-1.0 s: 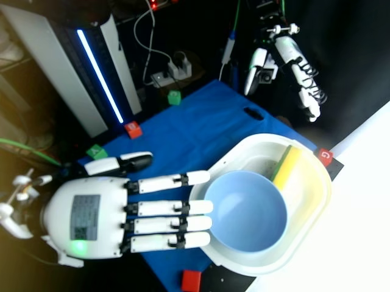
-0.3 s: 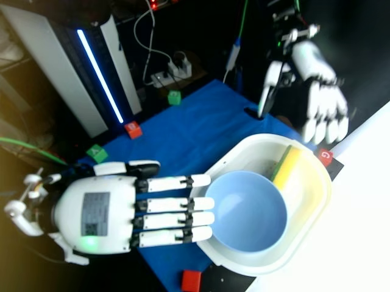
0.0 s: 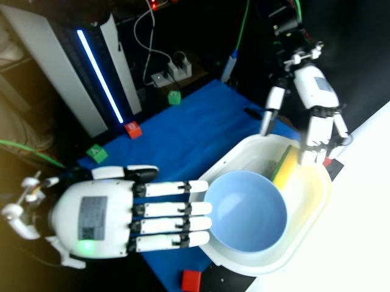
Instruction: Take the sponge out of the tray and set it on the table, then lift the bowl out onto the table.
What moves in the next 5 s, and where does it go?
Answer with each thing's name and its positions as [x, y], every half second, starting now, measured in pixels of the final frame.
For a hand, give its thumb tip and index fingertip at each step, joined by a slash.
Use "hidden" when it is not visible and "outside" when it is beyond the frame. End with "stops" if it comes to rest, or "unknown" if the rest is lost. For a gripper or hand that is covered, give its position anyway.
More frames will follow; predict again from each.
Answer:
yellow and green sponge: [286, 169] [285, 163] [284, 141] [217, 97] [212, 118] [212, 121] [217, 126] stops
left robot hand: [157, 172]/[207, 186] [160, 168]/[208, 183] [160, 169]/[205, 184] [158, 167]/[204, 178] [158, 167]/[202, 178] [159, 165]/[203, 174] [154, 152]/[203, 161] [161, 157]/[219, 168] [190, 159]/[253, 168] [205, 170]/[264, 180] [213, 182]/[258, 195]
right robot hand: [263, 135]/[303, 164] [274, 142]/[296, 157] [277, 120]/[301, 126] [218, 78]/[222, 82] [215, 103]/[219, 110] [209, 101]/[225, 125] [208, 87]/[234, 112] [207, 85]/[257, 100] [207, 82]/[258, 99] [206, 80]/[257, 97] [205, 79]/[256, 97]

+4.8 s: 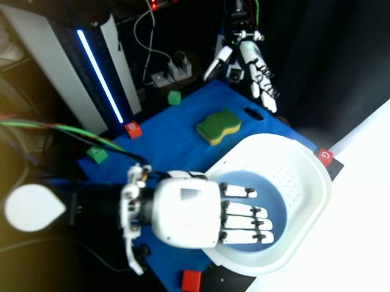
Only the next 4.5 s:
light blue bowl: [246, 211] [253, 216] [255, 216] [257, 217] [252, 221] [238, 199] [214, 136] [179, 139] [175, 136] [171, 133]
left robot hand: [207, 179]/[256, 193] [221, 187]/[262, 198] [226, 186]/[257, 193] [231, 185]/[252, 188] [230, 184]/[247, 184] [213, 169]/[230, 172] [184, 116]/[198, 119] [154, 114]/[165, 118] [132, 108]/[163, 116] [110, 101]/[161, 113]
right robot hand: [205, 80]/[256, 97] [204, 79]/[255, 97] [204, 79]/[255, 96] [204, 79]/[254, 96] [205, 80]/[253, 95] [205, 80]/[254, 94] [203, 79]/[253, 92] [205, 76]/[255, 91] [206, 71]/[265, 91] [206, 65]/[275, 92]

